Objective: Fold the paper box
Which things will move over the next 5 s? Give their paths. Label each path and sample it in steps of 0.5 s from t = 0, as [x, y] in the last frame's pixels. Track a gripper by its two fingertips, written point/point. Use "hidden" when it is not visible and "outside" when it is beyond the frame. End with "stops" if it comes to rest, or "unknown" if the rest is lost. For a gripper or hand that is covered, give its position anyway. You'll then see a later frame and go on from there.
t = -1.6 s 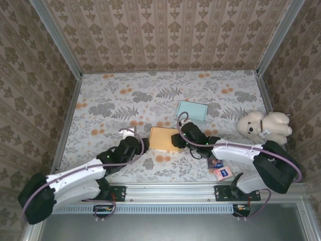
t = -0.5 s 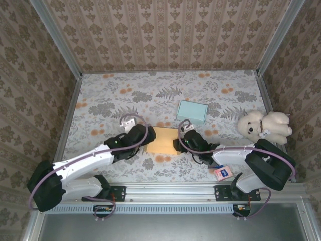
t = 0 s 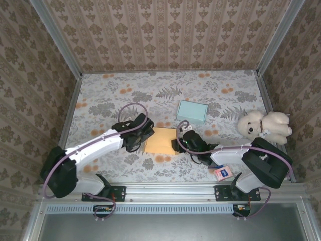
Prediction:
robot's left gripper: [133, 142]/[147, 131] [138, 145]/[152, 133] [140, 146]/[154, 135] [141, 148]/[154, 137] [142, 148]/[155, 137] [143, 148]/[155, 137] [144, 148]/[156, 137] [145, 148]/[156, 138] stops
robot's right gripper: [173, 141]/[180, 139] [173, 142]/[180, 140] [172, 142]/[179, 140] [172, 142]/[179, 140] [172, 142]/[179, 140] [172, 142]/[179, 140] [172, 143]/[178, 141] [171, 143]/[178, 141] [171, 144]/[178, 142] [171, 146]/[178, 143] [171, 150]/[178, 147]

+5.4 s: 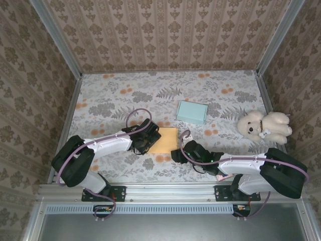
orange paper box: [162, 140] [162, 140] [162, 140] [162, 140] [162, 140] [161, 140] [160, 139] [159, 137] stops
robot's left gripper: [146, 147]/[156, 137] [146, 147]/[156, 137] [146, 147]/[156, 137] [146, 147]/[156, 137] [146, 147]/[156, 137] [146, 147]/[156, 137] [145, 146]/[155, 136] [145, 145]/[154, 135] [145, 143]/[154, 133] [146, 149]/[157, 139] [136, 139]/[149, 131]
robot's right gripper: [172, 152]/[180, 149] [170, 154]/[178, 152] [170, 155]/[177, 152] [170, 154]/[177, 152] [170, 154]/[177, 152] [171, 153]/[178, 151] [170, 151]/[177, 148] [168, 146]/[176, 143] [167, 141]/[176, 139] [171, 136]/[180, 134] [177, 135]/[177, 135]

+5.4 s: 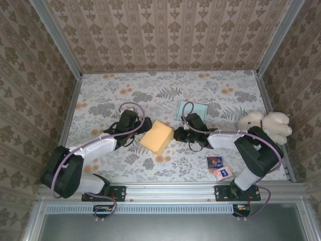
orange paper box: [157, 138] [158, 138] [158, 138] [161, 137] [164, 140] [164, 142] [164, 142] [164, 142] [164, 142] [166, 142] [168, 140]
robot's left gripper: [135, 127]/[148, 122] [142, 125]/[155, 122] [148, 128]/[159, 127] [158, 127]/[166, 127] [157, 131]/[166, 131] [146, 133]/[157, 131] [144, 143]/[156, 143] [145, 146]/[157, 146] [148, 149]/[160, 150] [154, 152]/[166, 154] [156, 150]/[168, 152]
robot's right gripper: [174, 135]/[174, 135] [176, 137]/[176, 137] [174, 136]/[175, 136] [176, 135]/[176, 135] [177, 134]/[177, 134] [179, 136]/[180, 136] [178, 150]/[178, 151] [176, 157]/[176, 157] stops

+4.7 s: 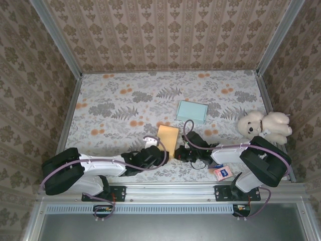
orange paper box: [167, 142] [169, 139] [169, 139] [170, 139] [170, 139] stops
robot's left gripper: [155, 152]/[166, 153] [157, 150]/[169, 152] [152, 141]/[165, 141] [146, 133]/[160, 134] [159, 128]/[171, 129] [166, 128]/[176, 129] [166, 127]/[177, 128] [149, 122]/[162, 120] [145, 146]/[157, 139] [153, 147]/[164, 140] [158, 146]/[167, 140]
robot's right gripper: [174, 156]/[174, 156] [176, 154]/[176, 154] [179, 152]/[179, 152] [190, 137]/[190, 137] [186, 137]/[186, 137] [184, 135]/[184, 135] [185, 135]/[185, 135] [188, 126]/[198, 128] [187, 123]/[201, 124] [177, 126]/[190, 125] [175, 129]/[185, 129]

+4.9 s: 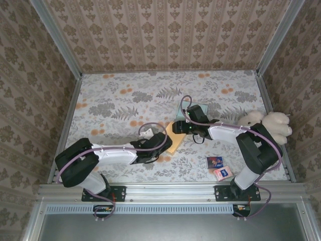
orange paper box: [173, 138] [169, 138] [162, 131] [153, 117] [151, 114] stops
robot's left gripper: [158, 147]/[168, 140] [152, 143]/[161, 136] [144, 130]/[154, 123] [135, 115]/[144, 109] [135, 113]/[143, 108] [137, 108]/[146, 102] [135, 109]/[146, 102] [128, 106]/[140, 99] [121, 116]/[136, 111] [107, 127]/[125, 123] [94, 136]/[111, 129]
robot's right gripper: [174, 128]/[185, 128] [173, 133]/[181, 133] [168, 133]/[176, 133] [159, 121]/[166, 121] [156, 113]/[164, 112] [158, 116]/[165, 115] [155, 117]/[165, 116] [160, 118]/[171, 117] [167, 121]/[181, 120] [194, 105]/[213, 108] [225, 106]/[242, 113]

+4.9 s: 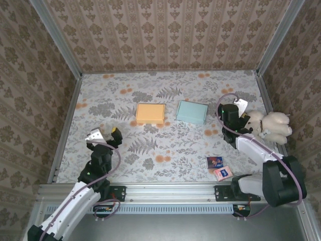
robot's left gripper: [96, 135]/[113, 128] [92, 138]/[108, 130] [91, 140]/[107, 131] [91, 140]/[107, 131] [91, 140]/[107, 131] [91, 140]/[107, 131] [92, 139]/[108, 130] [90, 140]/[105, 130] [72, 148]/[85, 133] [70, 137]/[83, 124] [83, 121]/[99, 114]
robot's right gripper: [224, 106]/[241, 114] [225, 104]/[243, 110] [228, 111]/[246, 117] [223, 110]/[241, 114] [223, 111]/[241, 115] [216, 111]/[233, 112] stops

